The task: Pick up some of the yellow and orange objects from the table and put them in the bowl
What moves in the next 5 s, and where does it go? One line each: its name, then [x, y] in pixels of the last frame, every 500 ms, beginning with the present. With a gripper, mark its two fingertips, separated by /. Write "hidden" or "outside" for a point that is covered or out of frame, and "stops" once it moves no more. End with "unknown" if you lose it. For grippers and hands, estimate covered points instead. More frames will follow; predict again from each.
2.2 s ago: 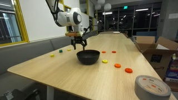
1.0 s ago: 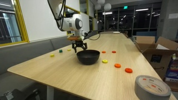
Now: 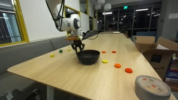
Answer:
orange disc: hidden [79, 51] [83, 47] [84, 49] [86, 52] [88, 55] [90, 57] hidden hidden hidden hidden
gripper: [81, 54]/[77, 53] [82, 52]/[78, 52] [86, 47]/[82, 47] [86, 49]/[82, 49] [90, 51]/[86, 51] [96, 49]/[88, 49] [102, 47]/[94, 46] [110, 54]/[102, 50] [112, 60]/[106, 54] [116, 66]/[110, 59] [120, 69]/[113, 62]

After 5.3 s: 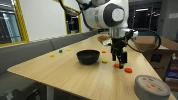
orange disc: [117, 66] [117, 66] [117, 66] [117, 65] [117, 65] [115, 63] [107, 57] [96, 48] [85, 48] [84, 54] [85, 57]
gripper: [121, 69]/[114, 61] [124, 68]/[117, 61] [124, 68]/[116, 62] [121, 67]/[114, 61] [120, 67]/[115, 63] [119, 66]/[115, 63] [112, 56]/[109, 54] [100, 46]/[97, 45] [88, 49]/[85, 47] [87, 51]/[84, 50] [88, 47]/[80, 46]

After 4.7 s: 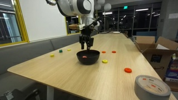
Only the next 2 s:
gripper: [88, 52]/[83, 50] [85, 41]/[77, 42] [68, 26]/[56, 29] [56, 16]/[42, 20] [50, 14]/[36, 16]

